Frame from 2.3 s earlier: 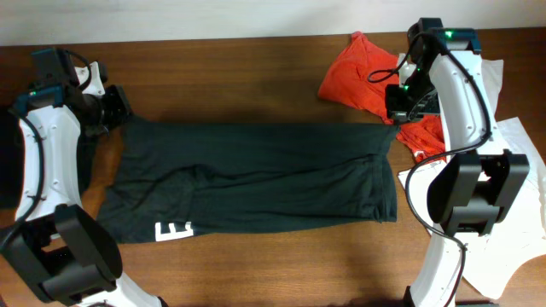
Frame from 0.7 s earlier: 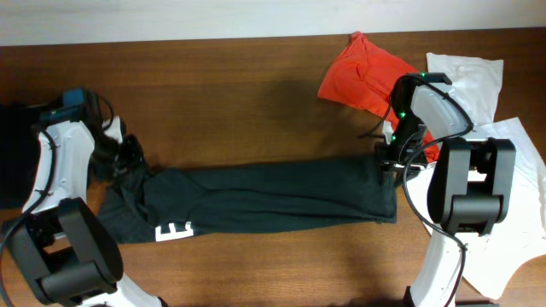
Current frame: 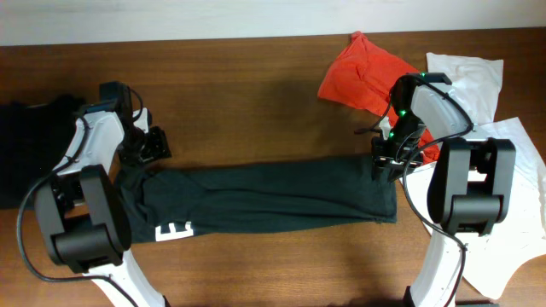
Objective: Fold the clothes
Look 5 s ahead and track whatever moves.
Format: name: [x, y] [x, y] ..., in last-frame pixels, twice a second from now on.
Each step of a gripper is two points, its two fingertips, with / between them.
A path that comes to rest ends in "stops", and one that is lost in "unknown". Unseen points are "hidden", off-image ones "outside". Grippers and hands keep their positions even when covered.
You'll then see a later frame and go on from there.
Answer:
robot's left gripper: [150, 163]/[171, 155] [134, 174]/[148, 170] [102, 178]/[116, 172] [116, 172]/[129, 165] [105, 204]/[117, 195] [106, 155]/[120, 145] [158, 163]/[175, 157] [172, 168]/[172, 168] [173, 177]/[173, 177] [185, 191]/[185, 191] [173, 171]/[193, 167]

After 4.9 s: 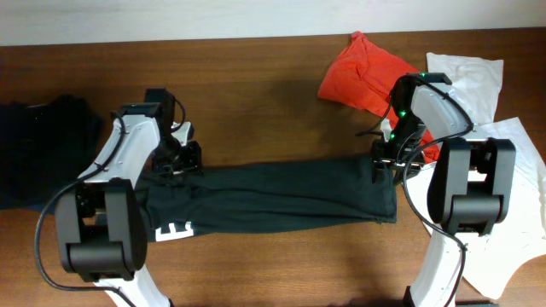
dark T-shirt with white lettering: [250, 198] [250, 198] [250, 198] [268, 193] [264, 193] [254, 195] [244, 197] [244, 196] [245, 195] [243, 194] [240, 192]
robot's left gripper: [184, 178]/[203, 175] [145, 160]/[166, 152] [146, 163]/[167, 155] [146, 163]/[167, 155] [146, 163]/[167, 154] [146, 163]/[167, 154] [145, 163]/[167, 154] [145, 163]/[167, 154] [140, 174]/[170, 163] [133, 212]/[166, 202] [167, 207]/[167, 207]
robot's right gripper: [373, 182]/[393, 184] [382, 195]/[403, 197] [373, 195]/[392, 198] [393, 187]/[394, 187] [354, 163]/[354, 163] [304, 178]/[304, 177] [290, 180]/[291, 180] [284, 186]/[302, 179] [315, 185]/[335, 179] [340, 174]/[361, 171] [342, 176]/[363, 173]

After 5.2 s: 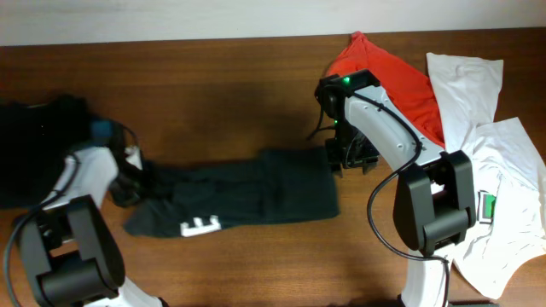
dark T-shirt with white lettering: [239, 192] [218, 183] [223, 184] [233, 186] [235, 184] [236, 184] [236, 185] [236, 185] [238, 184] [247, 180] [253, 177]
robot's left gripper: [156, 199]/[156, 199] [127, 153]/[127, 153] [225, 156]/[225, 156] [250, 166]/[250, 166] [247, 152]/[268, 153] [186, 141]/[205, 135] [193, 151]/[213, 146] [191, 151]/[211, 146] [189, 147]/[209, 143] [192, 147]/[212, 143] [191, 143]/[214, 138]
robot's right gripper: [343, 177]/[364, 174] [362, 172]/[384, 171] [362, 173]/[384, 171] [362, 173]/[384, 171] [359, 173]/[383, 171] [250, 179]/[264, 171] [247, 188]/[248, 187] [300, 195]/[314, 190] [256, 163]/[268, 157] [275, 153]/[276, 153] [315, 174]/[326, 171]

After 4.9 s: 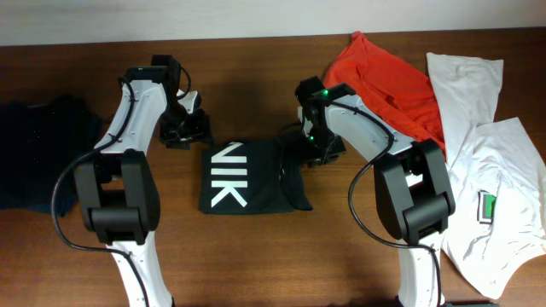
dark T-shirt with white lettering: [253, 177] [252, 183] [251, 193] [254, 191] [251, 191] [169, 162] [58, 135] [37, 149] [36, 153] stops
robot's left gripper: [192, 147]/[212, 143] [201, 137]/[223, 135] [185, 207]/[208, 205] [197, 150]/[226, 146] [250, 173]/[253, 173] [124, 120]/[125, 120] [21, 111]/[22, 111] outside/[9, 128] [135, 148]/[175, 140] [122, 169]/[169, 163] [110, 207]/[165, 206]
robot's right gripper: [307, 164]/[315, 162] [281, 166]/[292, 166] [298, 203]/[311, 199] [321, 184]/[337, 181] [322, 186]/[339, 183] [333, 185]/[350, 182] [333, 185]/[350, 182] [333, 186]/[352, 183] [336, 181]/[372, 191] [364, 180]/[407, 179] [387, 211]/[435, 206]

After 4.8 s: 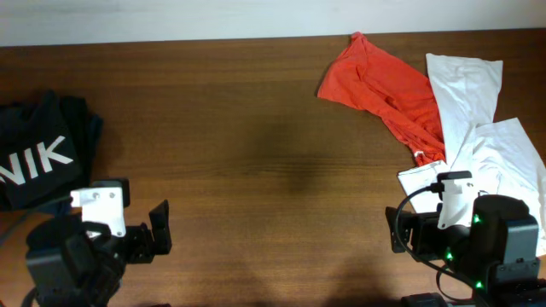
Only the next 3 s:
robot's left gripper: [111, 206]/[166, 204] [110, 207]/[165, 206] [111, 208]/[166, 206] [111, 208]/[166, 206] [109, 219]/[165, 217] [138, 196]/[185, 196] [138, 195]/[185, 195]
robot's right gripper: [387, 210]/[435, 206] [400, 208]/[451, 203] [384, 182]/[429, 177] [379, 188]/[423, 184] stops

